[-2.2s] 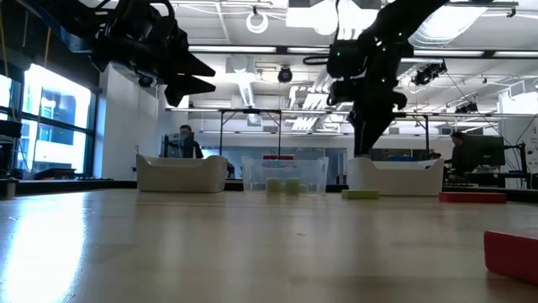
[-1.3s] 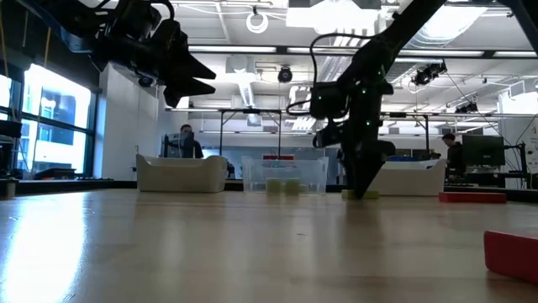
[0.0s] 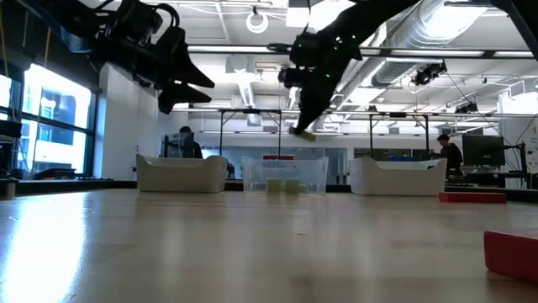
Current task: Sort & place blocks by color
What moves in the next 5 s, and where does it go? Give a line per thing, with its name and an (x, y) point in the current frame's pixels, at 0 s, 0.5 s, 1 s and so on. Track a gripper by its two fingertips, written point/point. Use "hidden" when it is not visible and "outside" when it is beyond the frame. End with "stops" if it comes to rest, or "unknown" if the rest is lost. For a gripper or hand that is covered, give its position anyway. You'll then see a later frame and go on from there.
yellow-green block: (303, 135) (290, 142) (294, 174) (299, 188) stops
red block: (521, 258) (521, 258) (521, 258) (521, 258) (521, 258) (521, 258) (521, 258) (521, 258) (521, 258) (474, 227) (395, 176)
robot's left gripper: (211, 99)/(214, 87) (208, 105)/(213, 92) (210, 103)/(213, 90) (209, 103)/(213, 90) (208, 107)/(211, 94) (207, 107)/(210, 95) (206, 109)/(210, 98) (206, 111)/(211, 97) (206, 113)/(211, 101) stops
robot's right gripper: (296, 134)/(295, 135) (282, 140)/(285, 141) (286, 155)/(293, 155) (297, 138)/(308, 142) (304, 127)/(321, 135) (327, 102)/(360, 113) (400, 67)/(452, 82) (460, 72)/outside outside outside outside

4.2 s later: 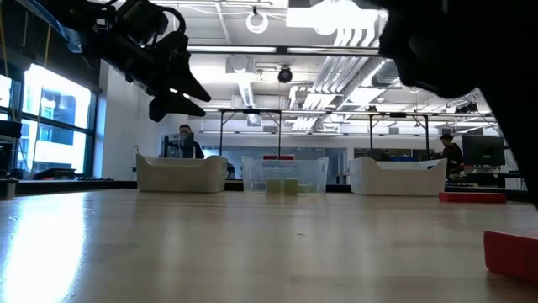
red block: (521, 258) (442, 207) (363, 156) (284, 105) (267, 106) (250, 107) (235, 108) (231, 107) (220, 102) (213, 97) (211, 96)
robot's left gripper: (205, 114)/(210, 101) (204, 115)/(210, 102) (203, 116)/(210, 101) (202, 109)/(209, 87) (201, 109)/(210, 87) (204, 106)/(210, 88) (206, 107)/(215, 85) (206, 109)/(217, 87) (207, 111)/(218, 90) (206, 113)/(217, 92) (211, 105)/(216, 95)
robot's right gripper: outside outside (475, 169)/(495, 173) (285, 107)/(297, 112) (245, 103)/(252, 106) (236, 108)/(241, 109) (240, 110)/(242, 111) (237, 111)/(239, 110) (224, 105)/(226, 105) (216, 100)/(219, 101) (212, 98)/(216, 99)

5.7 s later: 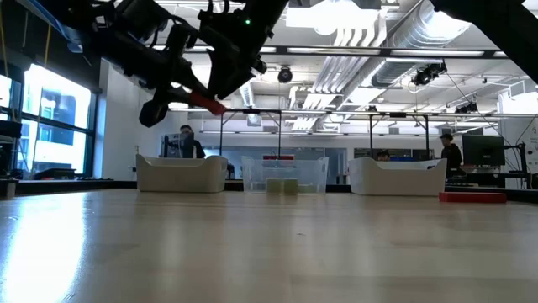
red block: (207, 103) (201, 113) (188, 129) (180, 146) hidden hidden hidden hidden hidden hidden hidden
robot's left gripper: (211, 104)/(212, 101) (205, 113)/(206, 110) (188, 126)/(190, 125) (180, 144)/(183, 143) (179, 132)/(187, 128) (163, 105)/(170, 100) (135, 78)/(141, 67) (101, 67)/(108, 53) (63, 71)/(71, 57) outside outside
robot's right gripper: (211, 97)/(220, 98) (208, 95)/(222, 98) (210, 96)/(224, 100) (218, 102)/(230, 105) (220, 104)/(232, 107) (227, 110)/(240, 114) (222, 105)/(235, 112) (223, 105)/(237, 113) (235, 111)/(247, 117) stops

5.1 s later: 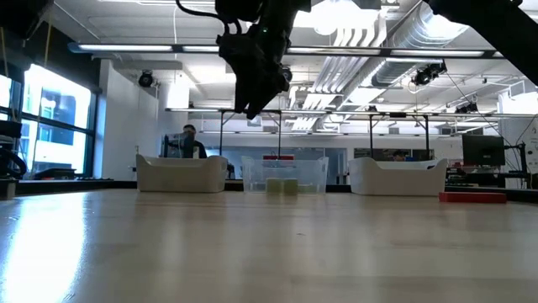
grey-green block: hidden hidden hidden hidden hidden hidden hidden hidden (2, 99) (90, 26) (119, 12)
robot's left gripper: outside outside outside outside outside outside outside outside outside (99, 52)/(92, 27) (131, 36)/(123, 10)
robot's right gripper: (239, 112)/(249, 118) (249, 115)/(258, 120) (250, 115)/(259, 120) (250, 115)/(259, 120) (250, 115)/(259, 120) (248, 115)/(257, 120) (248, 115)/(257, 120) (245, 109)/(253, 118) (241, 90)/(244, 107) (231, 64)/(225, 85) (218, 56)/(209, 76)

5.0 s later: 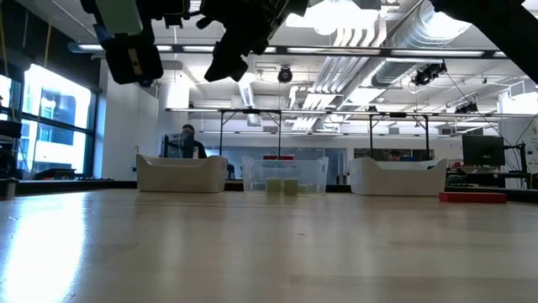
grey-green block: (119, 12) (138, 8) (157, 4) (176, 1) hidden hidden hidden hidden hidden hidden (283, 75)
robot's left gripper: (131, 36)/(123, 10) (153, 24)/(146, 1) (163, 21)/outside (178, 7)/outside outside outside outside outside (227, 9)/outside (229, 28)/(219, 0) (230, 34)/(222, 8)
robot's right gripper: (218, 56)/(209, 76) (225, 43)/(220, 63) (233, 23)/(232, 40) outside/(208, 1) outside outside outside outside outside (223, 12)/(223, 15) (259, 55)/(260, 56)

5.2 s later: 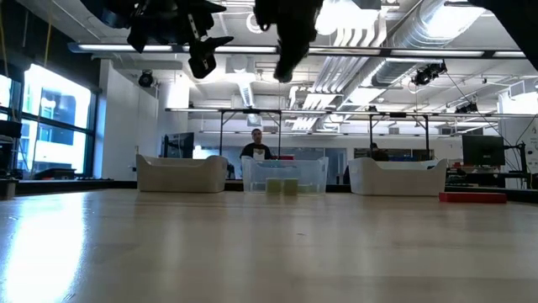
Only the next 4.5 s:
grey-green block: (283, 75) (327, 104) (355, 119) (379, 150) hidden hidden hidden hidden hidden hidden
robot's left gripper: (232, 37)/(225, 11) (237, 51)/(235, 29) (237, 58)/(238, 37) (237, 61)/(238, 41) (236, 66)/(240, 47) (236, 67)/(240, 49) (236, 66)/(239, 49) (236, 65)/(239, 48) (233, 72)/(236, 56) (233, 72)/(236, 56)
robot's right gripper: (281, 77)/(281, 78) (326, 107)/(326, 108) (352, 119)/(352, 119) (377, 150)/(379, 150) (387, 157)/(393, 157) (406, 149)/(414, 153) (424, 140)/(429, 144) (455, 138)/(454, 140) (466, 147)/(465, 149) (473, 162)/(470, 162)

